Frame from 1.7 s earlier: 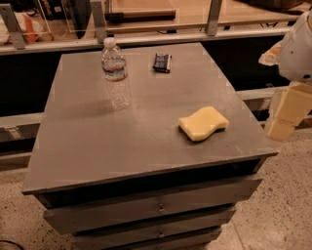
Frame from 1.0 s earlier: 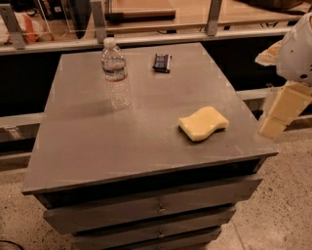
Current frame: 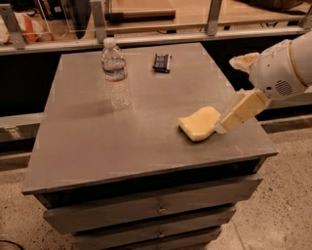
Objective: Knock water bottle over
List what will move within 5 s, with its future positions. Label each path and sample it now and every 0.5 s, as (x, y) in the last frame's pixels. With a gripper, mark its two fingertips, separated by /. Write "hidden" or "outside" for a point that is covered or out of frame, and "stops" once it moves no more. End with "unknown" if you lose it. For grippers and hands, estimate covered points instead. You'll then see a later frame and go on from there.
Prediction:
clear plastic water bottle: (116, 75) (116, 75) (116, 75) (116, 75) (116, 75) (116, 75) (116, 75) (116, 75) (116, 75) (114, 73) (108, 66)
white robot gripper with yellow fingers: (218, 129)/(232, 62) (206, 124)/(224, 65) (188, 119)/(209, 66) (180, 117)/(199, 62) (167, 112)/(187, 60) (152, 105)/(173, 58) (137, 98)/(156, 53) (123, 97)/(140, 56) (112, 94)/(127, 60) (104, 84)/(116, 64) (99, 78)/(109, 59)

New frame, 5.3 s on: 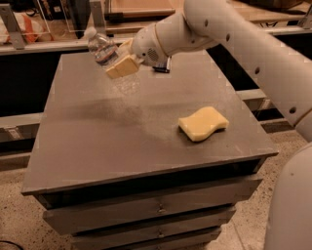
clear plastic water bottle: (113, 62) (129, 63) (143, 69) (140, 77) (134, 85) (133, 91) (132, 95) (131, 96) (133, 95) (138, 104) (141, 109)
white robot gripper with yellow fingers: (105, 72)/(113, 53) (126, 76)/(130, 53) (143, 82)/(144, 59) (142, 90)/(140, 67) (138, 98)/(134, 75) (137, 103)/(132, 80) (137, 106)/(132, 83) (137, 107)/(131, 84) (137, 109)/(131, 84) (144, 117)/(130, 80) (148, 119)/(131, 78)

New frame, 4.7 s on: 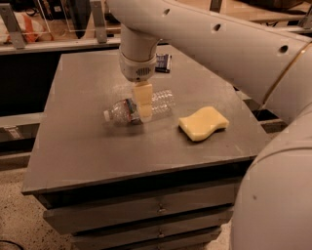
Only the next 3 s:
white robot gripper with yellow fingers: (146, 120)/(130, 79) (149, 119)/(132, 77) (151, 117)/(135, 75) (154, 117)/(138, 75) (161, 115)/(144, 71) (169, 112)/(150, 65) (177, 109)/(156, 60)

